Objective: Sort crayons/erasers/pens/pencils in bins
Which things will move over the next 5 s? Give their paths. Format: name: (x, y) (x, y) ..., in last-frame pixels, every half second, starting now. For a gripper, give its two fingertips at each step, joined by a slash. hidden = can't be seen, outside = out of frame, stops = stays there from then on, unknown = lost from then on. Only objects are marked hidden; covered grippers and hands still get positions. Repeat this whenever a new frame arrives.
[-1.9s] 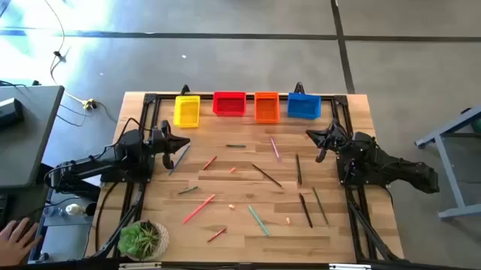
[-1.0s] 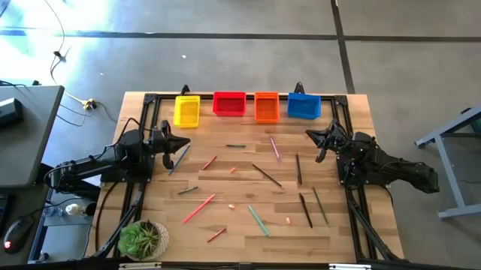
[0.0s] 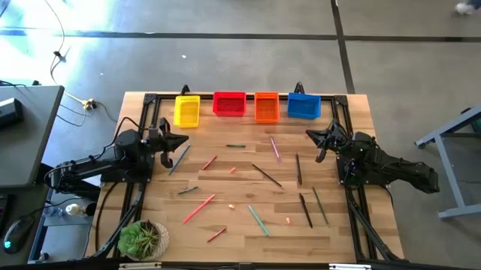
robot's left gripper: (189, 138)/(189, 138) (192, 137)/(192, 137) (205, 134)/(205, 134) (218, 136)/(218, 136) (232, 141)/(232, 141) (237, 143)/(237, 148) (234, 143)/(234, 147) (232, 147)/(232, 149) (229, 148)/(229, 148) (245, 128)/(245, 129) (266, 111)/(266, 112)

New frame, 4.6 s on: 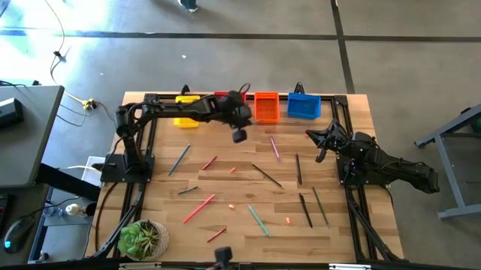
robot's left gripper: (251, 122)/(251, 122) (266, 111)/(266, 111) (266, 110)/(266, 110) (265, 109)/(265, 111) (266, 99)/(266, 99) (266, 99)/(266, 100) (248, 105)/(248, 105) (232, 118)/(232, 118) (226, 115)/(226, 115) stops
robot's right gripper: (306, 131)/(306, 131) (306, 131)/(306, 131) (306, 131)/(306, 131) (306, 131)/(306, 131) (306, 131)/(306, 131) (306, 131)/(306, 131) (306, 131)/(306, 131) (306, 131)/(306, 131) (309, 126)/(309, 126) (303, 120)/(303, 120) (281, 126)/(281, 126)

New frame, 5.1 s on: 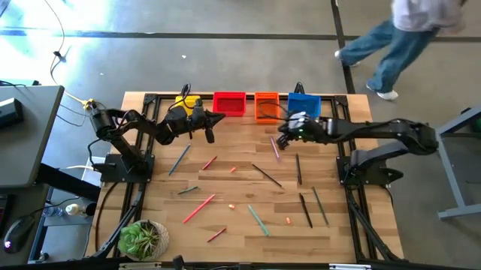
light purple pen: (275, 149) (275, 149) (275, 149) (275, 149) hidden hidden hidden (246, 123) (245, 121) (243, 117) (233, 106)
robot's left gripper: (225, 116)/(225, 116) (225, 117)/(225, 117) (225, 117)/(225, 117) (225, 117)/(225, 117) (227, 119)/(227, 119) (234, 120)/(234, 122) (245, 117)/(245, 124) (249, 124)/(249, 130) (250, 126)/(250, 127) (249, 118)/(249, 118) (240, 108)/(240, 108)
robot's right gripper: (278, 129)/(278, 129) (275, 144)/(275, 143) (275, 152)/(280, 149) (278, 152)/(278, 152) (272, 140)/(273, 139) (250, 125)/(251, 124) (248, 125)/(249, 124) (247, 129)/(247, 129) (247, 131)/(247, 129) (247, 127)/(249, 120) (251, 126)/(253, 119)

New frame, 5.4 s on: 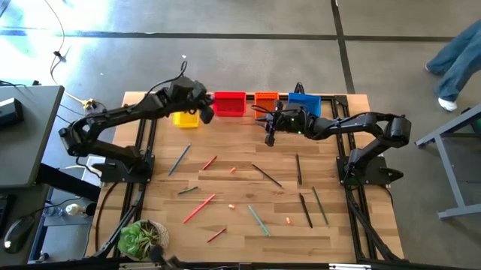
light purple pen: (210, 97) (198, 102) (191, 110) (189, 113) (189, 113) (189, 114) hidden (189, 115) stops
robot's left gripper: (212, 99)/(212, 100) (195, 97)/(196, 97) (195, 102)/(196, 102) (196, 101)/(197, 101) (195, 101)/(197, 102) (196, 98)/(199, 99) (222, 107)/(222, 107) (229, 125)/(229, 125) (231, 133)/(231, 133) (223, 137)/(223, 137) (224, 134)/(224, 134)
robot's right gripper: (255, 122)/(255, 121) (255, 122)/(255, 122) (255, 122)/(255, 122) (255, 122)/(255, 122) (255, 122)/(255, 122) (255, 122)/(255, 122) (255, 123)/(255, 123) (257, 127)/(257, 127) (266, 145)/(266, 145) (278, 158)/(278, 158) (277, 169)/(279, 166)

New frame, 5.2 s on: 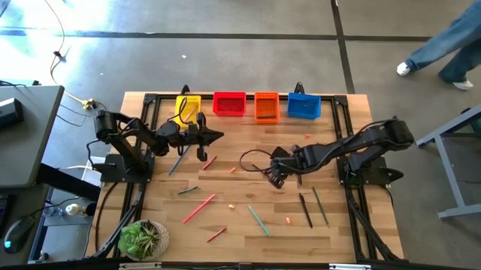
black pencil: (267, 175) (267, 175) (267, 175) (267, 175) (267, 175) (267, 172) (277, 153) (291, 129) (304, 104) stops
robot's right gripper: (275, 170)/(278, 165) (270, 180)/(273, 176) (271, 180)/(275, 176) (273, 181)/(276, 176) (277, 180)/(279, 177) (280, 174)/(281, 174) (285, 141)/(286, 141) (309, 111)/(309, 110) (315, 108)/(315, 107) (311, 109)/(312, 108) (310, 108)/(310, 107)

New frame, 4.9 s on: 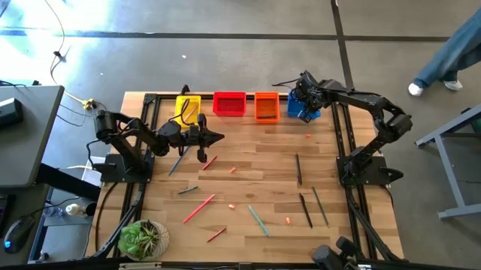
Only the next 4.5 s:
small orange-pink eraser: (308, 136) (308, 136) (308, 136) hidden hidden hidden hidden hidden hidden (265, 131)
robot's right gripper: (310, 107)/(310, 107) (312, 110)/(313, 108) (304, 111)/(305, 110) (295, 136)/(295, 136) (304, 138)/(304, 138) (304, 136)/(311, 135) (303, 138)/(308, 137) (305, 137)/(306, 137) (285, 135)/(286, 134) (265, 128)/(266, 127)

